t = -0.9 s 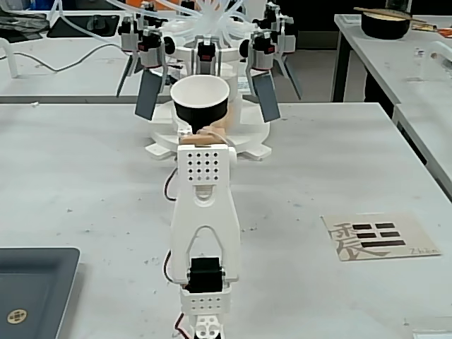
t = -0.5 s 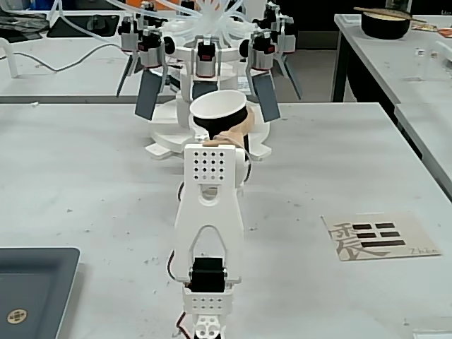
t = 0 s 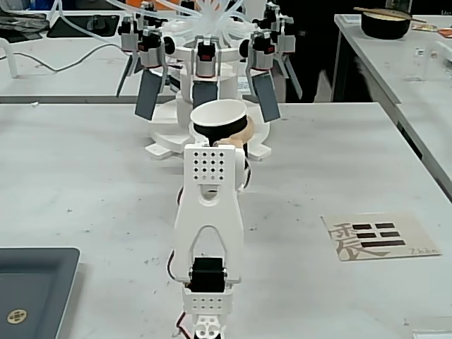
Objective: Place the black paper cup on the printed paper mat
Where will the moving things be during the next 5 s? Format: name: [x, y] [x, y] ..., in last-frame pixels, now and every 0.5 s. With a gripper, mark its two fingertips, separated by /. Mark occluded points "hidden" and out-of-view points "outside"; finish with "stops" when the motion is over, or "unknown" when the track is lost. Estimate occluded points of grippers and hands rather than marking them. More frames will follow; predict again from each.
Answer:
black paper cup: [221, 136] [221, 130] [220, 130] [237, 146] [279, 164] [325, 183] [359, 192] [370, 191] [381, 190] [383, 197] [381, 200]
gripper: [228, 126]/[220, 126] [227, 122]/[221, 122] [226, 124]/[221, 123] [242, 140]/[238, 140] [285, 153]/[280, 152] [329, 175]/[325, 174] [364, 184]/[360, 182] [379, 181]/[376, 179] [387, 181]/[383, 179] [388, 189]/[385, 187] [389, 192]/[379, 186]

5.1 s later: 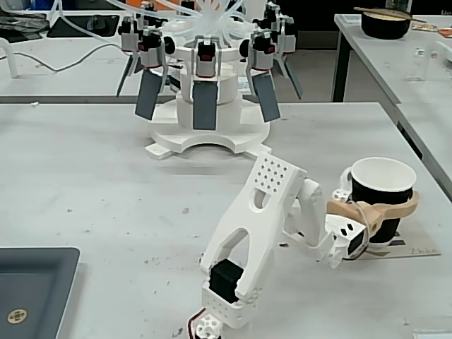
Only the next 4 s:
gripper: [389, 191]/[372, 182] [405, 201]/[363, 176] [391, 210]/[338, 176] [374, 193]/[320, 161] [337, 164]/[290, 144] [278, 140]/[234, 132] [220, 140]/[183, 142] [210, 117]/[185, 118] [210, 108]/[193, 108]

